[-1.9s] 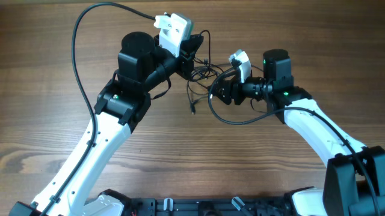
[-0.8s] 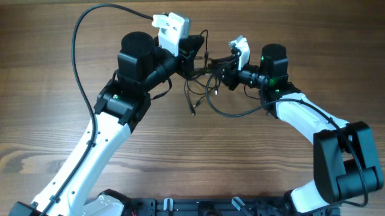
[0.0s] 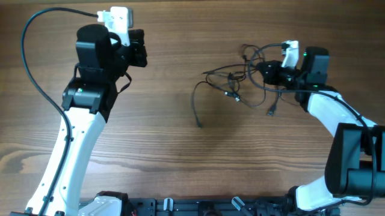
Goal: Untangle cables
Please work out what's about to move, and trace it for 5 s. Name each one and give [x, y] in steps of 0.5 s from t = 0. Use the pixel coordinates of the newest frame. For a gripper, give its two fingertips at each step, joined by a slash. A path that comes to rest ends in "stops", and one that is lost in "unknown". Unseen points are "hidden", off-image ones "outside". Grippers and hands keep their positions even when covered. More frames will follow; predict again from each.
thick black USB cable: [254, 83] [254, 83] [250, 82] [248, 82] [248, 82] [246, 81] [244, 81] [242, 81] [239, 80] [214, 77] [197, 76]
thin black cable: [242, 73] [239, 71] [233, 68] [231, 67] [232, 67] [231, 68] [228, 68] [227, 69] [225, 69] [209, 66] [192, 62]
medium black cable: [217, 90] [219, 97] [217, 97] [217, 97] [217, 97] [215, 97] [213, 96] [211, 96] [210, 96] [195, 89] [180, 86]
robot's left gripper: [143, 32]/[143, 32] [155, 47]/[162, 48] [200, 70]/[206, 75] [211, 83]/[216, 86] [227, 87]/[230, 90] [220, 67]/[227, 73] [206, 58]/[216, 65] [188, 58]/[199, 64] [209, 72]/[210, 73] [179, 65]/[179, 65] [140, 41]/[141, 41]
robot's right gripper: [258, 66]/[259, 66] [256, 64]/[256, 64] [241, 63]/[242, 63] [240, 57]/[240, 57] [239, 58]/[240, 58] [239, 58]/[240, 58] [239, 58]/[240, 58] [239, 58]/[239, 58] [239, 58]/[239, 58] [242, 72]/[242, 72] [266, 77]/[266, 78]

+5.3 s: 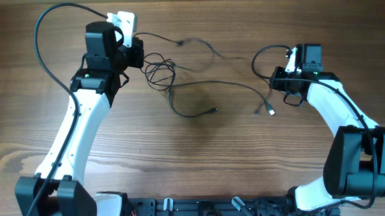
thick black USB cable: [196, 78] [199, 80] [195, 78] [192, 76] [189, 76] [189, 78] [189, 72] stops
thin black cable: [179, 58] [179, 61] [174, 64] [168, 66] [163, 70] [160, 73] [158, 66] [154, 64] [153, 62] [146, 57] [146, 57]
robot's left gripper: [137, 39]/[137, 39] [167, 39]/[167, 39] outside outside [129, 8]/[129, 8] [142, 21]/[142, 21] outside [130, 13]/[133, 13] [139, 38]/[144, 38] [104, 45]/[116, 44] [114, 50]/[127, 49]
robot's right gripper: [272, 79]/[280, 82] [258, 76]/[268, 79] [255, 76]/[265, 79] [256, 76]/[265, 79] [255, 77]/[265, 80] [238, 77]/[248, 78] [238, 76]/[248, 77] [240, 77]/[251, 78] [233, 79]/[246, 79] [199, 79]/[214, 73] [181, 79]/[198, 71]

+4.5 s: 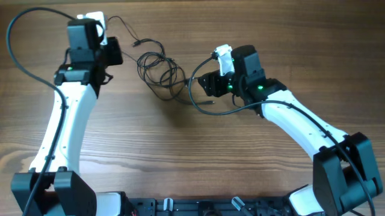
thick black USB cable: [189, 73] [189, 73] [189, 73] [189, 73] [189, 73] [189, 73] [190, 73] [207, 72] [216, 72] stops
thin black cable: [146, 57] [146, 57] [146, 57] [146, 57] [146, 57] [146, 57] [146, 57] [170, 58] [185, 61] stops
medium black cable: [173, 82] [173, 82] [173, 82] [173, 82] [173, 82] [173, 82] [175, 82] [198, 84] [210, 87] stops
robot's left gripper: [104, 45]/[116, 44] [114, 50]/[127, 49] [115, 53]/[129, 52] [114, 55]/[128, 54] [111, 54]/[126, 53] [112, 54]/[127, 54] [113, 55]/[128, 54] [115, 56]/[131, 56] [151, 59]/[166, 65] [172, 62]/[185, 69] [166, 61]/[179, 67]
robot's right gripper: [199, 79]/[214, 73] [181, 79]/[198, 71] [168, 66]/[186, 58] [166, 69]/[183, 62] [168, 75]/[180, 70] [169, 75]/[179, 72] [171, 78]/[171, 78] [190, 48]/[190, 48] stops

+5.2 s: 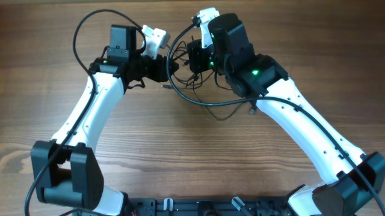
thick black USB cable: [215, 73] [215, 73] [215, 74] [229, 79] [237, 81] [233, 81] [229, 81] [226, 79] [224, 77] [222, 76] [221, 74]
thin black cable: [186, 63] [188, 64] [186, 65] [200, 62] [207, 60] [205, 64] [202, 67] [197, 66] [192, 65] [188, 63] [184, 61]
medium black cable: [209, 89] [209, 89] [209, 89] [218, 88] [223, 88] [221, 89] [217, 89] [214, 87] [211, 84] [208, 82] [205, 80]
robot's left gripper: [167, 62]/[178, 67] [179, 69]/[181, 70] [166, 66]/[167, 67] [129, 48]/[130, 48] [131, 47]/[146, 51] [171, 52]/[183, 59] [197, 61]/[206, 69] [203, 69]/[204, 69] [189, 61]/[189, 61] [187, 62]/[187, 62] [187, 56]/[187, 57]
robot's right gripper: [189, 46]/[189, 46] [189, 45]/[189, 45] [198, 46]/[199, 45] [245, 45]/[246, 45] [245, 46]/[245, 46] [217, 56]/[217, 56] [211, 57]/[212, 57] [211, 55]/[212, 55] [227, 54]/[241, 54] [198, 74]/[219, 63] [199, 78]/[221, 65]

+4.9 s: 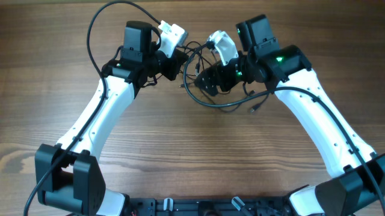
thick black USB cable: [221, 75] [217, 72] [216, 70] [216, 70] [217, 69] [219, 67] [225, 64] [231, 61] [237, 58] [229, 62] [222, 66]
thin black cable: [185, 61] [178, 58] [173, 55] [172, 58] [173, 59] [173, 57] [174, 54] [178, 51] [182, 49] [179, 51] [176, 54]
medium black cable: [206, 80] [202, 77] [199, 74] [200, 76] [202, 78] [201, 78] [199, 78] stops
robot's left gripper: [187, 57]/[187, 57] [175, 52]/[175, 52] [168, 44]/[169, 44] [180, 49]/[180, 49] [182, 49]/[182, 49] [171, 50]/[171, 50] [158, 55]/[158, 55] [122, 54]/[122, 54] [145, 55]/[145, 55] [155, 55]/[155, 55] [154, 54]/[154, 54]
robot's right gripper: [196, 83]/[216, 69] [216, 58]/[244, 54] [190, 74]/[211, 67] [185, 67]/[208, 57] [193, 58]/[205, 52] [202, 55]/[203, 55] [256, 41]/[256, 41] [303, 41]/[303, 41] [290, 40]/[290, 40] [263, 38]/[272, 37] [221, 54]/[239, 49]

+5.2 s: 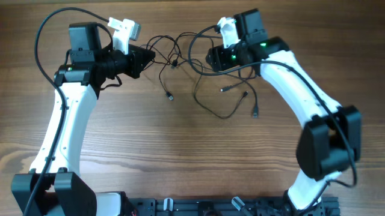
thick black USB cable: [221, 66] [221, 67] [220, 67] [223, 68] [227, 69] [254, 58] [269, 45] [275, 47] [279, 53] [302, 60] [331, 68]
thin black cable: [176, 54] [175, 55] [173, 55] [175, 56] [177, 56] [181, 64] [183, 68] [184, 69] stops
robot's left gripper: [154, 54]/[154, 54] [152, 51]/[152, 51] [151, 52]/[151, 52] [150, 51]/[150, 51] [146, 51]/[146, 51] [149, 67]/[149, 67] [148, 73]/[151, 73] [162, 76]/[170, 78] [163, 58]/[176, 65] [158, 55]/[173, 64] [167, 60]/[183, 69]
robot's right gripper: [207, 59]/[223, 53] [193, 69]/[206, 63] [185, 74]/[196, 67] [190, 70]/[190, 70] [219, 41]/[219, 41] [276, 21]/[277, 21] [290, 7]/[290, 7] [295, 20]/[295, 20] [302, 21]/[302, 21] [345, 5]/[346, 5] outside

